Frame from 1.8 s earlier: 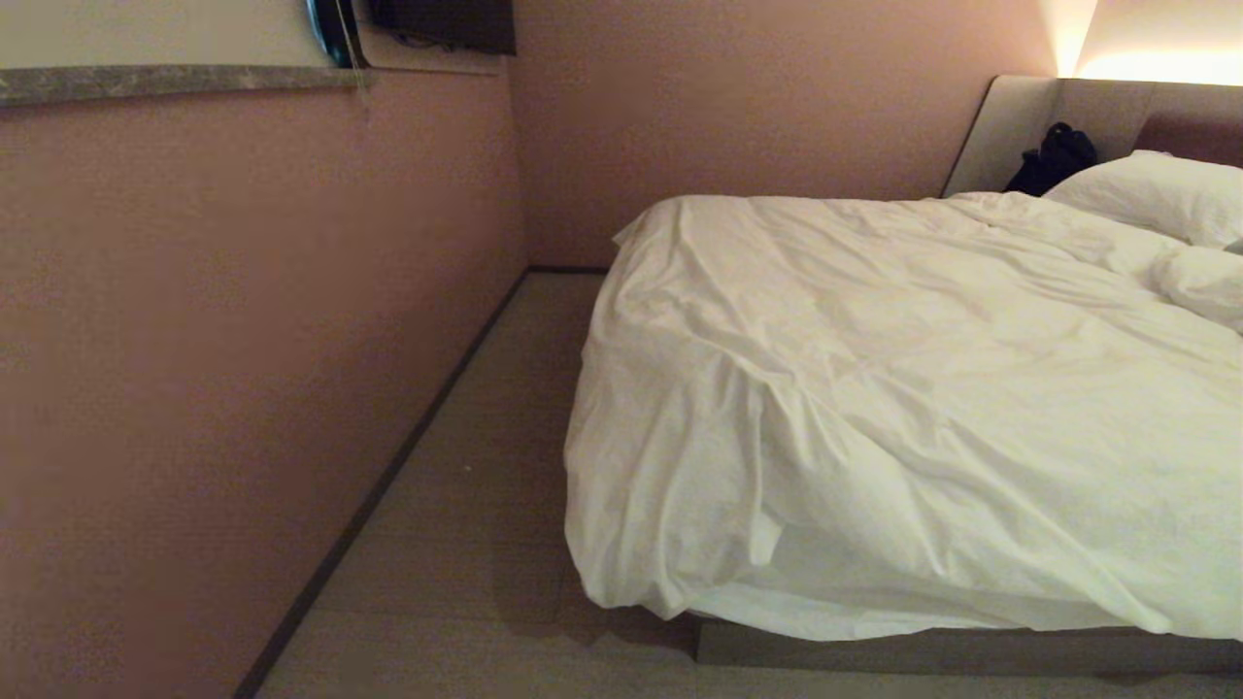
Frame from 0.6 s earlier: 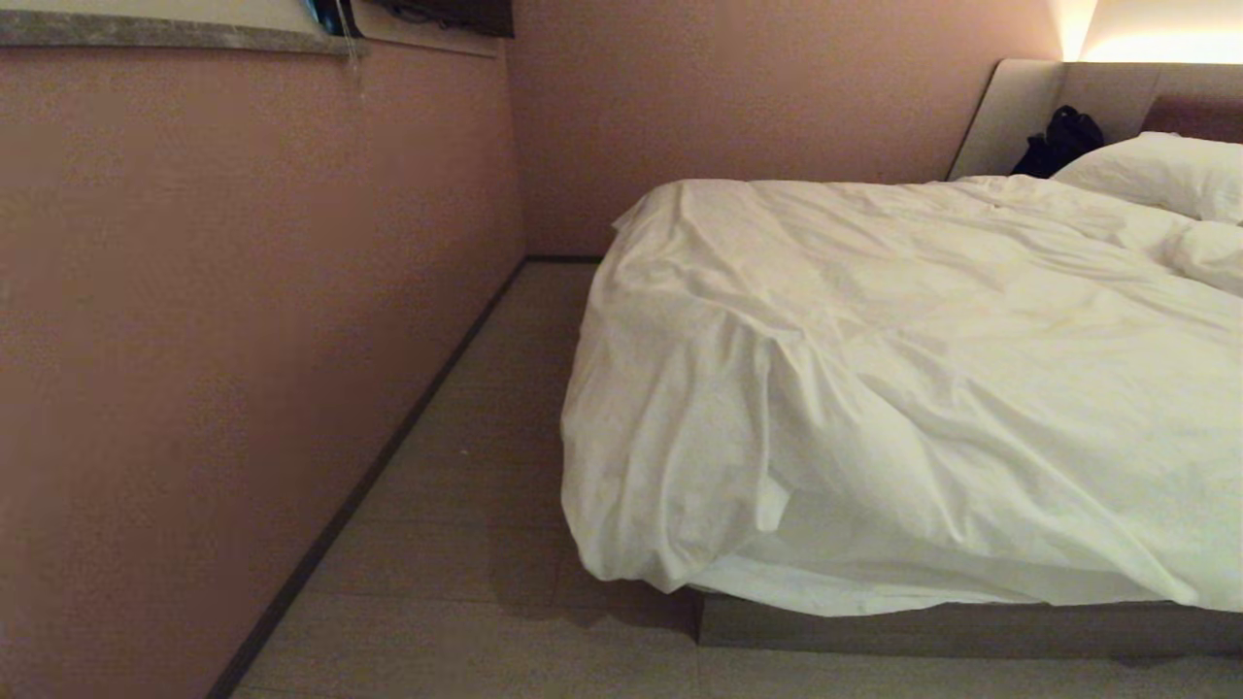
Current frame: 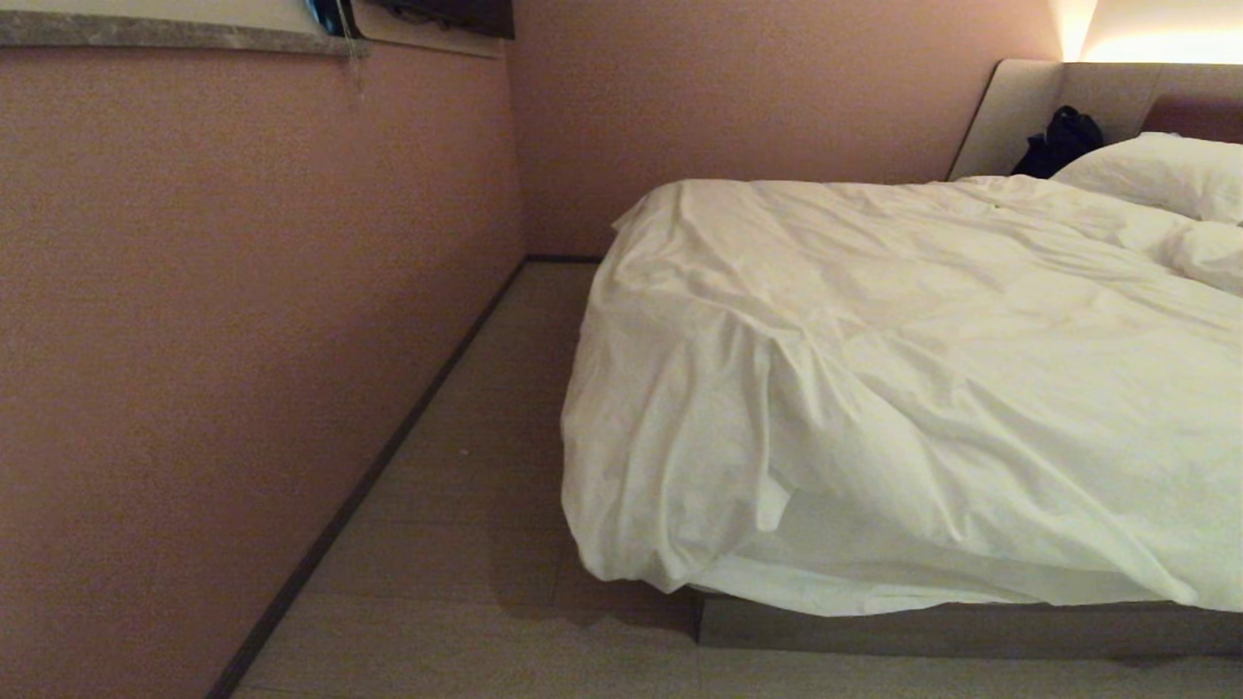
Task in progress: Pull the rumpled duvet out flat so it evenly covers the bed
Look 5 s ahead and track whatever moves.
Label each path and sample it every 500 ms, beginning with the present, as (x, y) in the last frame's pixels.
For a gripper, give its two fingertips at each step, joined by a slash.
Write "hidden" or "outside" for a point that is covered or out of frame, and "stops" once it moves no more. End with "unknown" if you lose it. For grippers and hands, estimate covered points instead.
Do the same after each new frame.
robot's left gripper: outside (252, 660)/(254, 661) (436, 591)/(438, 591) (534, 559)/(536, 560) (607, 571)/(610, 571) (654, 567)/(656, 568) (690, 555)/(692, 556) (692, 533)/(726, 542) (684, 511)/(748, 525) (696, 507)/(774, 524) (717, 493)/(756, 499)

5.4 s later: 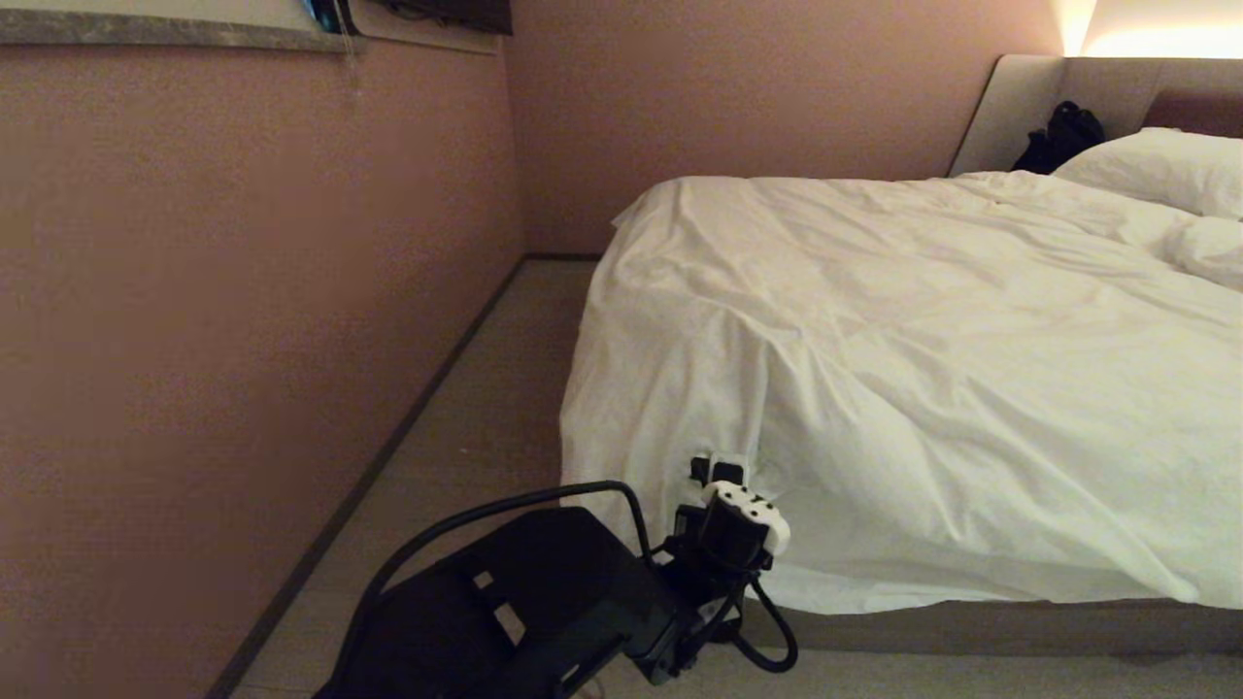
robot's left gripper: (734, 500)/(736, 500) (715, 495)/(717, 495) (669, 482)/(671, 483) (602, 444)/(604, 445) (601, 465)/(603, 466) (617, 508)/(641, 513) (633, 507)/(691, 519) (649, 507)/(694, 519) (656, 493)/(658, 493) (637, 489)/(639, 489) (613, 526)/(616, 527)

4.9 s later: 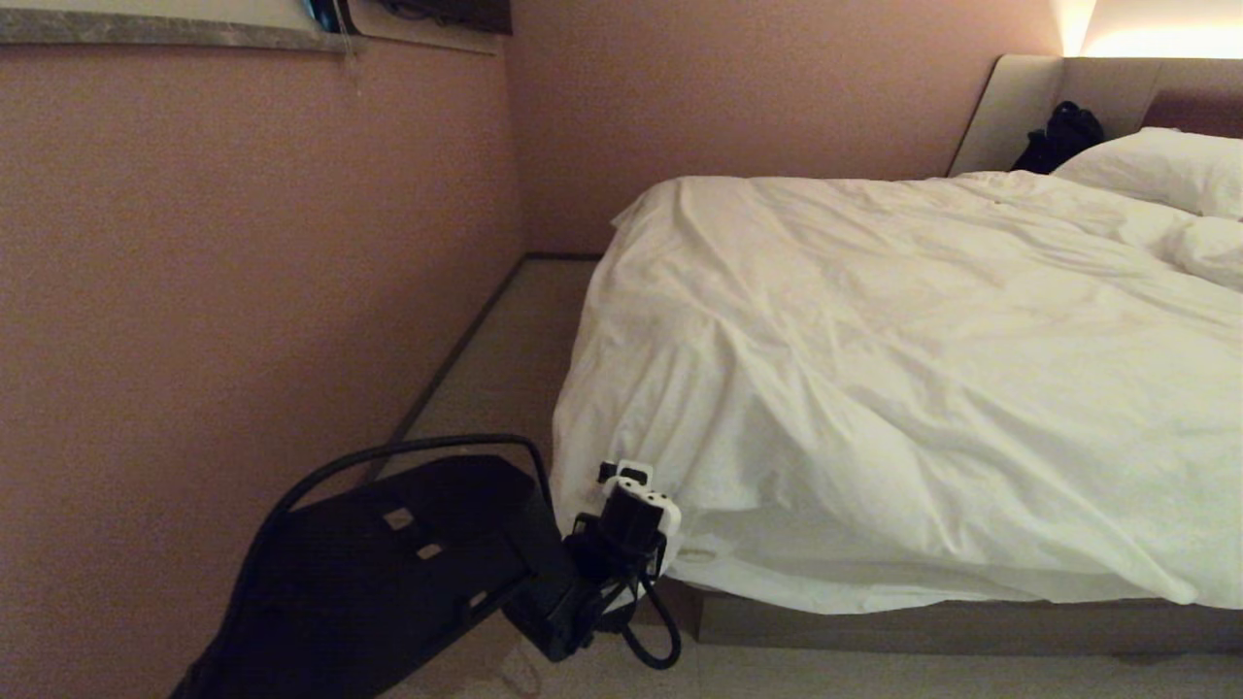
robot's left gripper: (623, 518)/(625, 518) (576, 526)/(578, 527) (511, 492)/(514, 493) (541, 529)/(544, 529) (616, 594)/(619, 594) (612, 661)/(616, 662) (614, 651)/(617, 652) (586, 532)/(629, 538) (523, 439)/(589, 436) (510, 384)/(559, 378) (408, 288)/(411, 287)

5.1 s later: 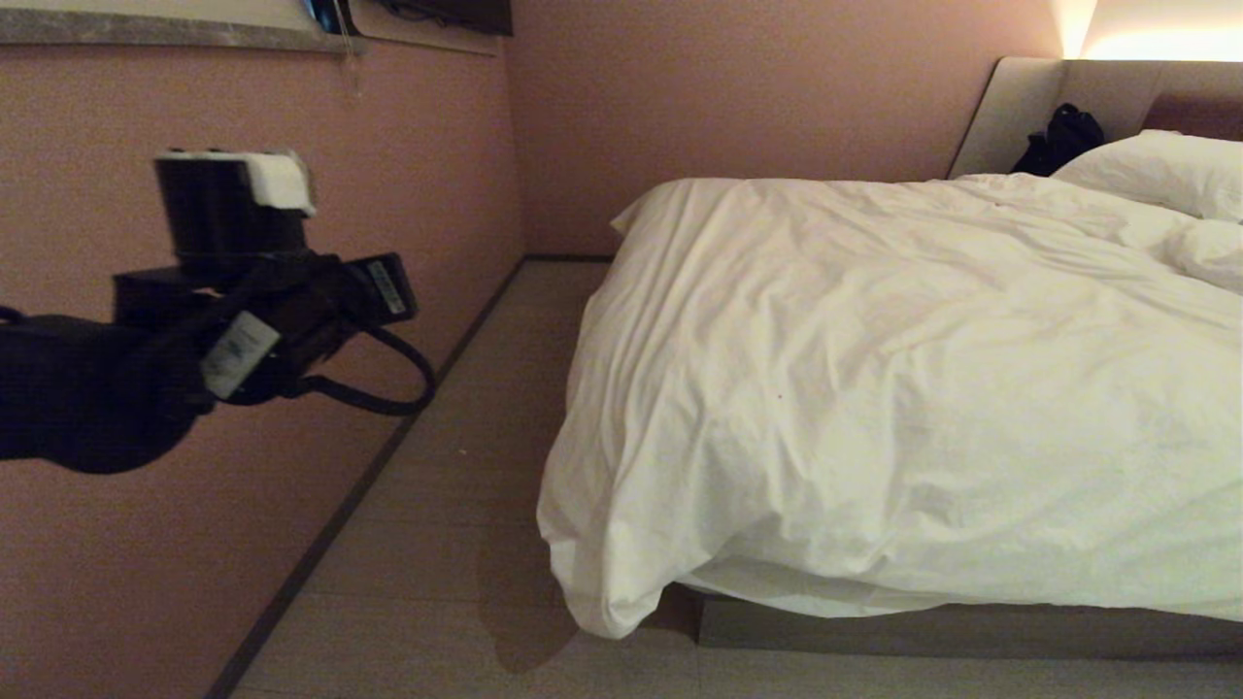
robot's left gripper: (381, 277)/(384, 276) (92, 273)/(97, 272) outside outside outside outside outside outside stops

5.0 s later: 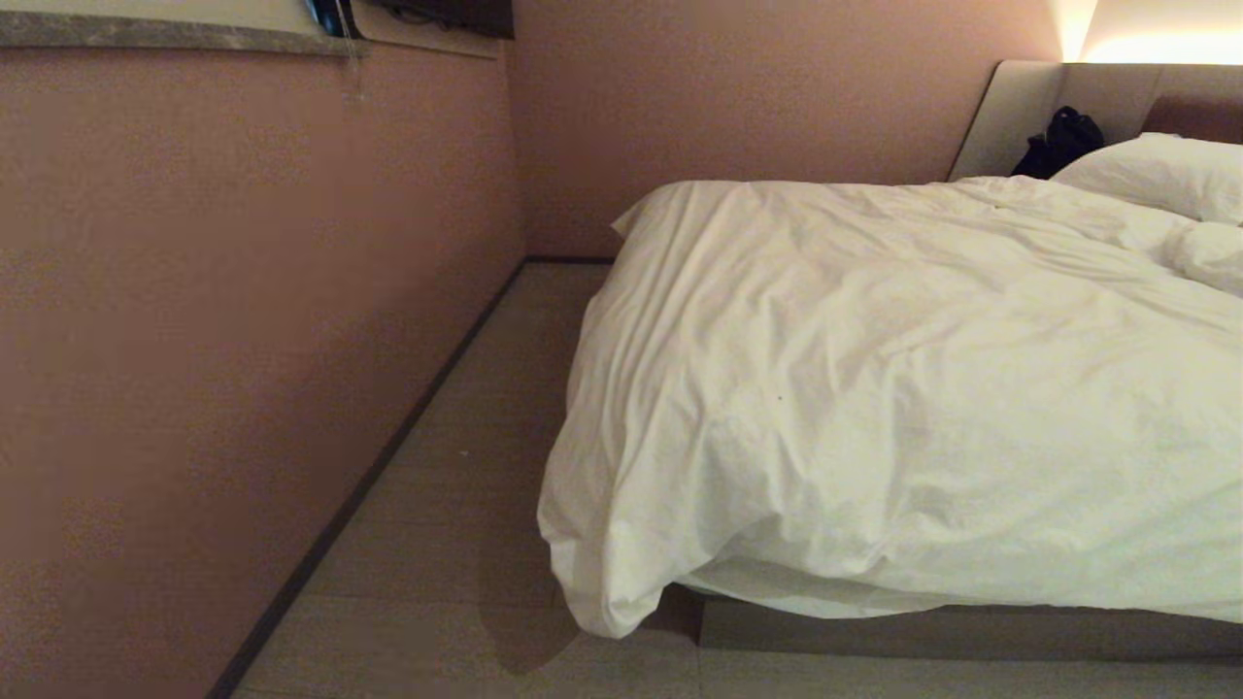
white duvet: (891, 398) (891, 398) (891, 397) (904, 394) (931, 392) (952, 390) (952, 390) (948, 374) (942, 355) stops

